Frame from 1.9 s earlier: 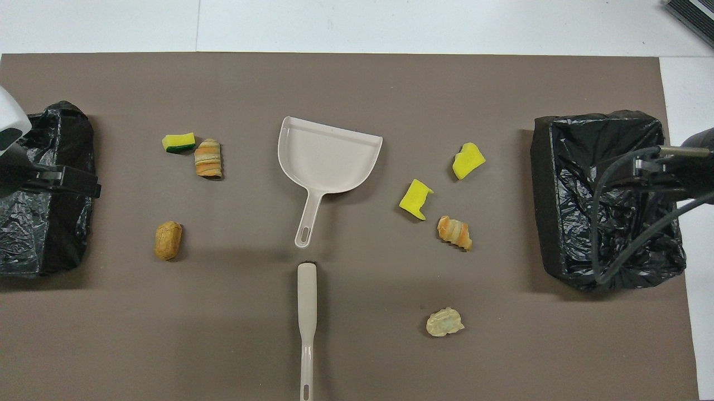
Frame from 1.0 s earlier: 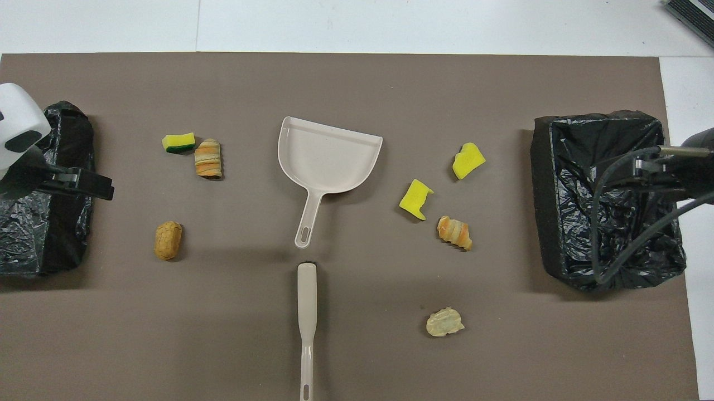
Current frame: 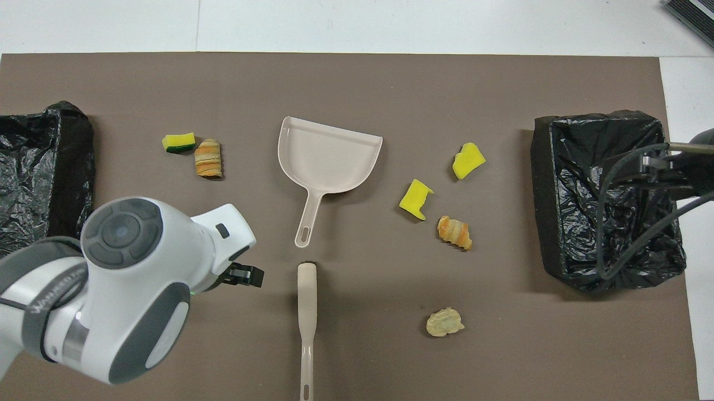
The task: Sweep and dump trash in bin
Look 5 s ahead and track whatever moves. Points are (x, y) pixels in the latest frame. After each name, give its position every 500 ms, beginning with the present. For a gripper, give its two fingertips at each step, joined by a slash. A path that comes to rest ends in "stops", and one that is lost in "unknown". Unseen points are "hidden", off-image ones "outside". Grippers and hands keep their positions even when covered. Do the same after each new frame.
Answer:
beige dustpan: (326, 167) (326, 167) (326, 167) (326, 167) (326, 167) (326, 167) (326, 167) (325, 166) (320, 157) (309, 153) (303, 160)
beige hand brush: (307, 329) (307, 329) (307, 329) (307, 329) (309, 329) (316, 326) (297, 324) (233, 309) (161, 266) (103, 226) (98, 225)
robot's left gripper: (248, 277)/(200, 269) (307, 330)/(263, 323) (326, 357)/(284, 351) (330, 365)/(292, 360) (327, 366)/(302, 362) (320, 364)/(308, 363) (302, 364)/(290, 363) (234, 343)/(221, 340) (139, 310)/(127, 305) (95, 261)/(83, 258) (91, 253)/(78, 254)
robot's right gripper: (671, 191)/(604, 182) (637, 187)/(571, 180) (515, 178)/(458, 169) (403, 183)/(353, 174) (348, 193)/(306, 184) (336, 200)/(295, 194) (328, 204)/(291, 197) (324, 206)/(297, 201) (316, 199)/(302, 197) (318, 198)/(303, 199) (334, 191)/(322, 199)

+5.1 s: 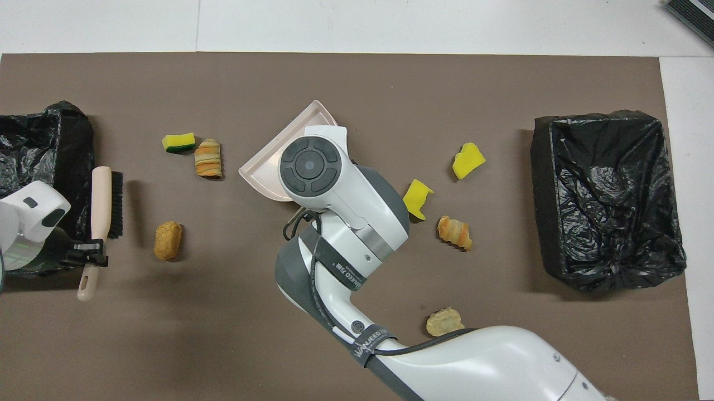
beige dustpan: (303, 163) (313, 169) (331, 170) (336, 176) (339, 183) (337, 185) (337, 186) (337, 186) (333, 187) (327, 196) (325, 207)
beige hand brush: (99, 228) (114, 259) (149, 261) (167, 236) (190, 207) (221, 197) (273, 203) (291, 203) (224, 188) (202, 193) (217, 207)
yellow and green sponge piece: (178, 143) (178, 143) (178, 143) (178, 143) (181, 142) (195, 145) (205, 150) (205, 150) (205, 150) (219, 150) (240, 150)
striped croissant piece: (207, 158) (207, 158) (207, 158) (207, 158) (213, 156) (245, 149) (288, 153) (312, 146) (305, 162) (299, 171) (297, 180)
brown nugget: (168, 239) (168, 239) (170, 236) (186, 219) (213, 204) (234, 202) hidden hidden (245, 216) stops
robot's left gripper: (102, 260)/(89, 262) (129, 283)/(117, 289) (176, 288)/(165, 296) (186, 262)/(174, 267) (203, 233)/(192, 236) (228, 227)/(216, 227) (288, 234)/(277, 235) (304, 236)/(292, 237) (233, 224)/(220, 225) (167, 218)/(155, 220) (221, 239)/(209, 238)
robot's right gripper: (339, 189)/(329, 199) (359, 175)/(354, 188) (380, 162)/(379, 176) (380, 162)/(381, 176) (382, 170)/(383, 184) (380, 172)/(381, 185) (379, 173)/(380, 186) (379, 173)/(380, 186) (376, 174)/(377, 188) (366, 180)/(366, 194) (369, 195)/(369, 208)

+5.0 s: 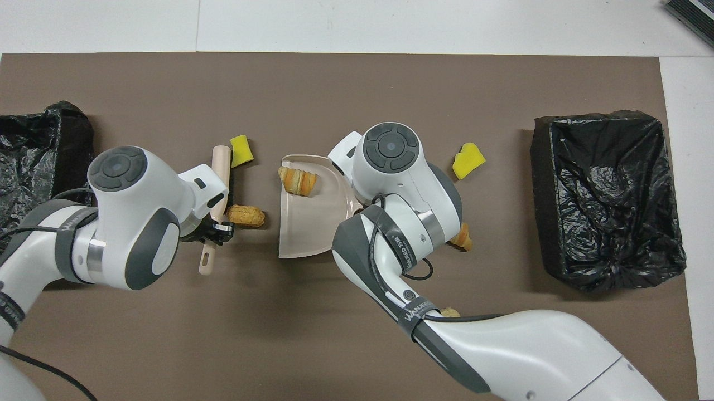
beige dustpan: (325, 207) (327, 212) (328, 213) (338, 203) (369, 183) (446, 169) (564, 166) (643, 182) (656, 188) (662, 189) (675, 172)
beige hand brush: (216, 207) (297, 240) (311, 247) (267, 245) (273, 283) (298, 322) (306, 334) stops
yellow and green sponge piece: (240, 150) (292, 174) (322, 183) (325, 180) (354, 161) (427, 146) (540, 142) (618, 159) (619, 168) (580, 174) (574, 175)
striped croissant piece: (297, 180) (329, 196) (340, 202) (348, 193) (379, 173) (454, 159) (569, 155) (646, 171) (646, 181) (589, 201) (581, 203)
brown nugget: (245, 216) (315, 244) (324, 246) (334, 235) (364, 217) (439, 207) (555, 207) (631, 222) (627, 229) (582, 242) (578, 249)
robot's left gripper: (221, 239)/(209, 238) (298, 269)/(287, 268) (318, 280)/(306, 279) (263, 275)/(250, 276) (275, 313)/(262, 315) (316, 364)/(303, 365) (312, 367)/(300, 368) (322, 349)/(282, 355) (294, 275)/(249, 284) (210, 214)/(164, 221) (139, 201)/(91, 200)
robot's right gripper: (369, 195)/(369, 208) (371, 199)/(371, 212) (373, 199)/(374, 212) (382, 191)/(383, 204) (420, 167)/(421, 182) (496, 155)/(498, 171) (637, 150)/(639, 167) outside outside outside outside

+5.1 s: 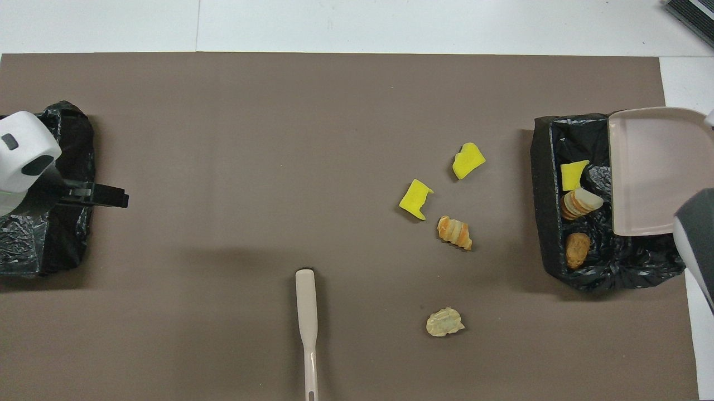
beige dustpan: (677, 169) (603, 139) (506, 113) (443, 93) (398, 103) (324, 138) (304, 164) stops
robot's left gripper: (124, 200)/(75, 197) (74, 199)/(15, 197) (75, 202)/(15, 202) (84, 202)/(25, 200) (87, 198)/(27, 196) (96, 196)/(37, 192) (104, 202)/(47, 198) (134, 192)/(82, 188) (202, 179)/(157, 173) (300, 207)/(256, 203) (322, 219)/(283, 218)
robot's right gripper: outside (681, 135)/(676, 154) (553, 145)/(540, 159) (439, 138)/(423, 142) (357, 163)/(341, 162) (318, 188)/(303, 188) (310, 201)/(296, 201) (319, 196)/(292, 196) (404, 138)/(355, 124) (543, 157)/(482, 139) (618, 181)/(550, 166)

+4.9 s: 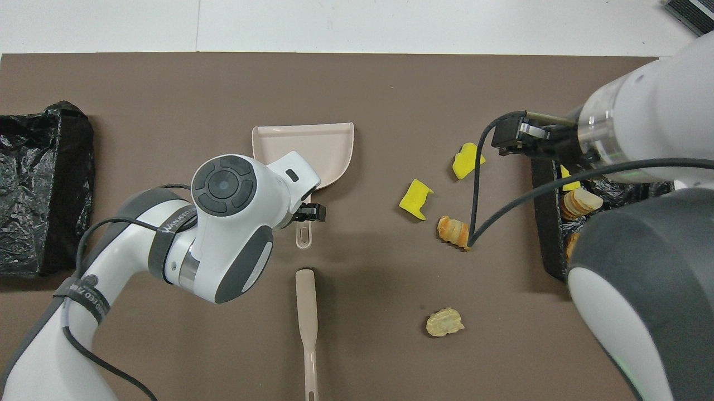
beige dustpan: (303, 168) (303, 168) (300, 161) (274, 137) (259, 129) (204, 170) (191, 187) (213, 212) (219, 217) (225, 218) (261, 219)
beige hand brush: (308, 334) (308, 334) (308, 334) (308, 334) (308, 334) (308, 334) (308, 334) (308, 334) (311, 333) (318, 328) (394, 330)
robot's left gripper: (322, 218)/(281, 217) (319, 222)/(288, 221) (304, 217)/(290, 217) (242, 186)/(228, 182) (178, 186)/(168, 176) (128, 205)/(124, 192) (132, 220)/(133, 206) (139, 220)/(141, 206) (140, 220)/(142, 206) (148, 224)/(150, 209) (189, 226)/(189, 212)
robot's right gripper: (611, 179)/(543, 164) (630, 196)/(562, 184) (627, 199)/(560, 187) (592, 209)/(527, 200) (478, 273)/(417, 273) (374, 336)/(321, 337) (337, 364)/(291, 367) (336, 375)/(295, 379) (328, 377)/(310, 379) (323, 373)/(310, 372) (382, 369)/(369, 363)

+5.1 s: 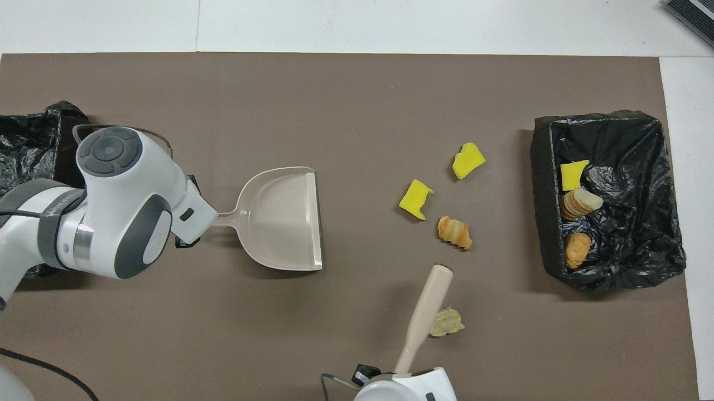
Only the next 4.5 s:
beige dustpan: (273, 219) (284, 228) (299, 249) (309, 256) (312, 250) (313, 233) (322, 220) (331, 216) (342, 221) (347, 224)
beige hand brush: (418, 331) (445, 346) (447, 341) (426, 297) (420, 250) (429, 208) (459, 179) (493, 166) (509, 169) (462, 197)
notched yellow sponge piece: (416, 199) (416, 199) (416, 199) (416, 199) (414, 196) (409, 188) (409, 188) (409, 188) (409, 188) (378, 206)
yellow sponge chunk: (469, 160) (469, 160) (469, 160) (469, 160) (469, 160) (469, 160) (469, 160) (469, 160) (469, 160) (423, 177)
small orange striped croissant: (454, 232) (454, 232) (454, 232) (452, 225) (445, 210) (438, 204) (438, 204) (438, 204) (438, 204) (418, 209)
pale ridged chip: (444, 322) (444, 322) (442, 310) (433, 270) (421, 232) (417, 227) (417, 227) (417, 227) (417, 227) (406, 233)
robot's left gripper: (201, 228)/(201, 214) (222, 251)/(222, 237) (227, 258)/(229, 243) (238, 262)/(238, 248) (243, 264)/(242, 249) (246, 260)/(243, 246) (258, 245)/(254, 231) (273, 247)/(269, 233) (281, 252)/(278, 238) (282, 253)/(278, 239)
robot's right gripper: (406, 385)/(393, 377) outside/(423, 395) (410, 392)/(400, 382) (401, 319)/(392, 309) (382, 275)/(373, 265) (412, 252)/(400, 246) (478, 217)/(465, 218) (524, 203)/(512, 205) (528, 213)/(517, 216) (478, 236)/(467, 240)

